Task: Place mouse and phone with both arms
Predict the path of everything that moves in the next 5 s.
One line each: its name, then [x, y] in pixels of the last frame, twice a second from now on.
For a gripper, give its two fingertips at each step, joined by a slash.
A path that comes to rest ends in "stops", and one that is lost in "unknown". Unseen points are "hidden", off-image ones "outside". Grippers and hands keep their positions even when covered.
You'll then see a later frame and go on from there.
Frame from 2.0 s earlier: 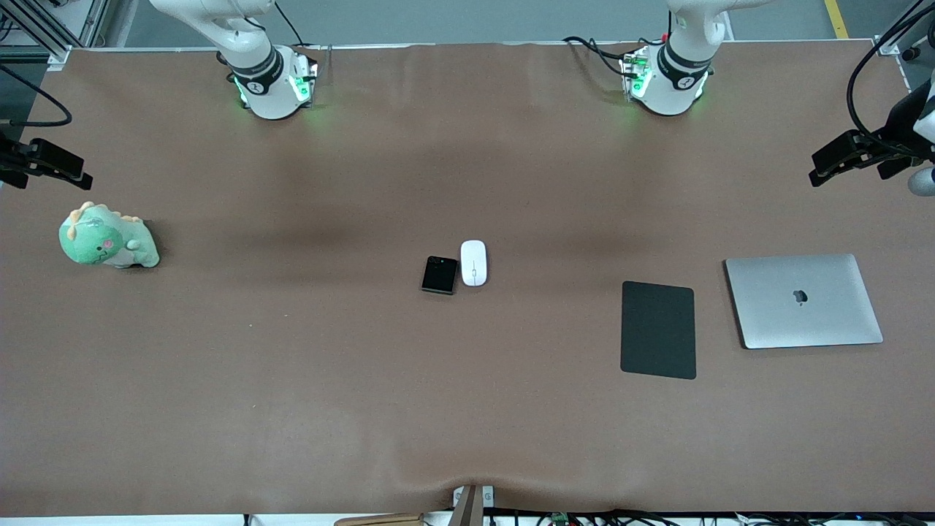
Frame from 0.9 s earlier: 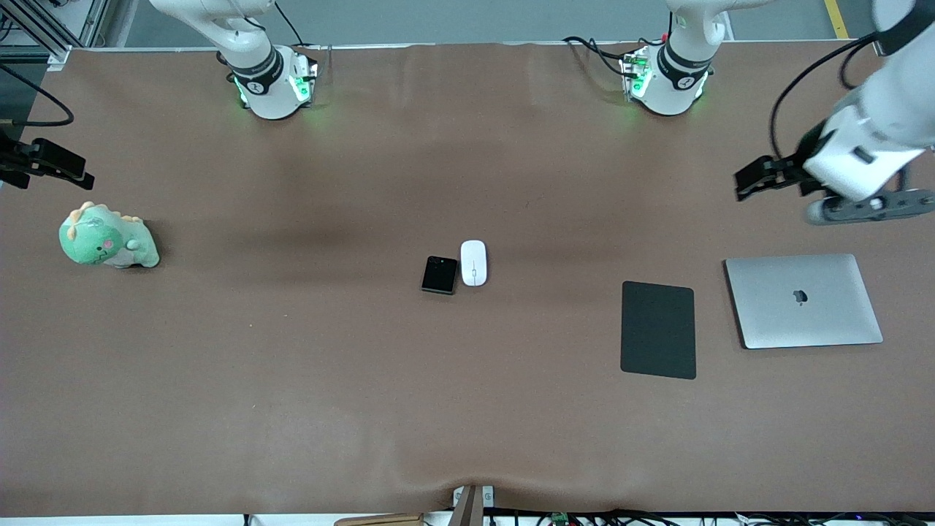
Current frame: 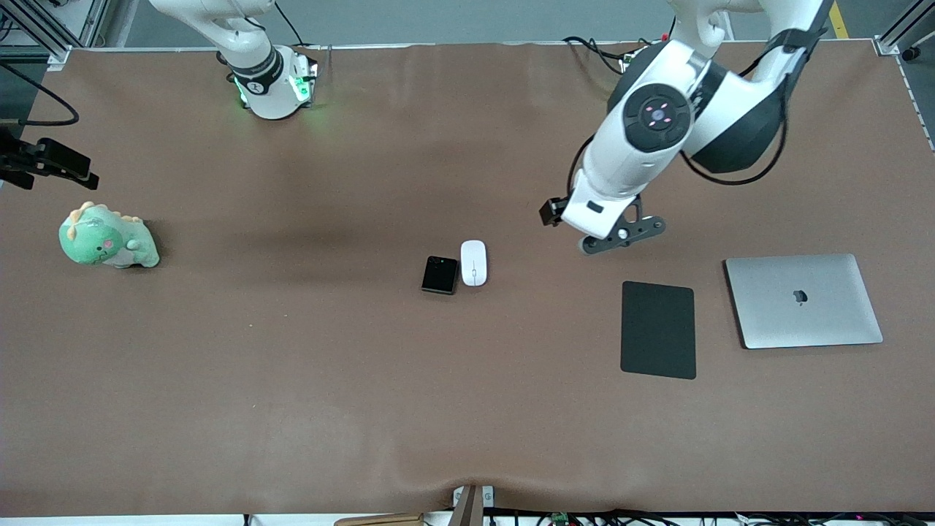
white computer mouse: [473, 263] [473, 263] [473, 263] [473, 263] [473, 263] [474, 263] [477, 263] [482, 265] [505, 274] [609, 301] [676, 317]
robot's left gripper: [555, 222]/[601, 208] [517, 231]/[559, 218] [485, 240]/[526, 231] [461, 246]/[500, 244] [461, 251]/[498, 250] [458, 256]/[495, 253] [466, 262]/[498, 258] [470, 264]/[493, 261] [492, 276]/[515, 271] [601, 317]/[627, 312] [666, 323]/[692, 323]
robot's right gripper: [35, 184]/[95, 184] [58, 192]/[117, 190] [80, 207]/[136, 204] [140, 222]/[194, 220] [215, 245]/[263, 245] [274, 255]/[320, 259] [330, 270]/[373, 277] [355, 282]/[396, 288] [388, 284]/[427, 290] [396, 284]/[435, 290] [410, 284]/[447, 289]

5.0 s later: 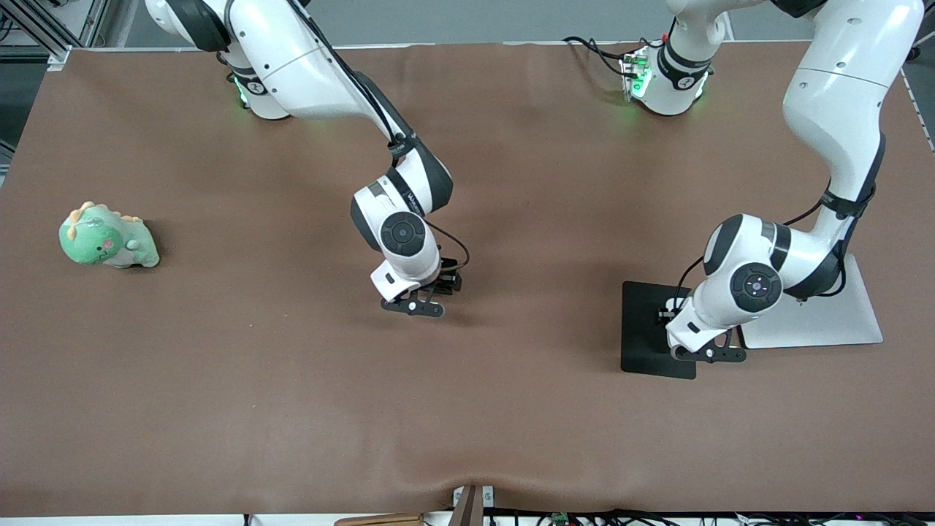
small black phone: [440, 275] [440, 275] [440, 275] [440, 275] [391, 291] [277, 295] [176, 282] [162, 278] [171, 273] [178, 276] [178, 276]
robot's left gripper: [666, 323]/[693, 324] [651, 325]/[676, 330] [648, 324]/[672, 329] [647, 323]/[673, 328] [669, 328]/[712, 334] [740, 295]/[798, 296] [803, 239]/[868, 231] [824, 190]/[891, 184] [806, 169]/[872, 164] [802, 160]/[866, 155] [806, 160]/[871, 155]
robot's right gripper: [410, 284]/[447, 289] [411, 284]/[448, 292] [419, 282]/[456, 288] [426, 286]/[455, 291] [379, 305]/[412, 309] [259, 313]/[294, 318] [154, 293]/[186, 297] [142, 289]/[173, 293] [153, 283]/[181, 287] [153, 284]/[186, 288] [144, 295]/[181, 297]

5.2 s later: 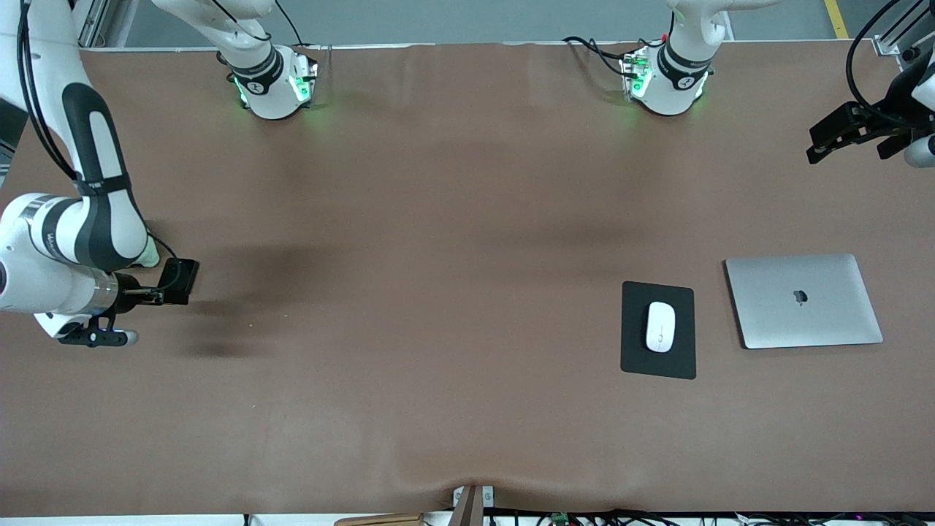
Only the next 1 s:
robot's right gripper: [145, 298]/[184, 300] [121, 272]/[168, 274] [83, 207]/[137, 207]

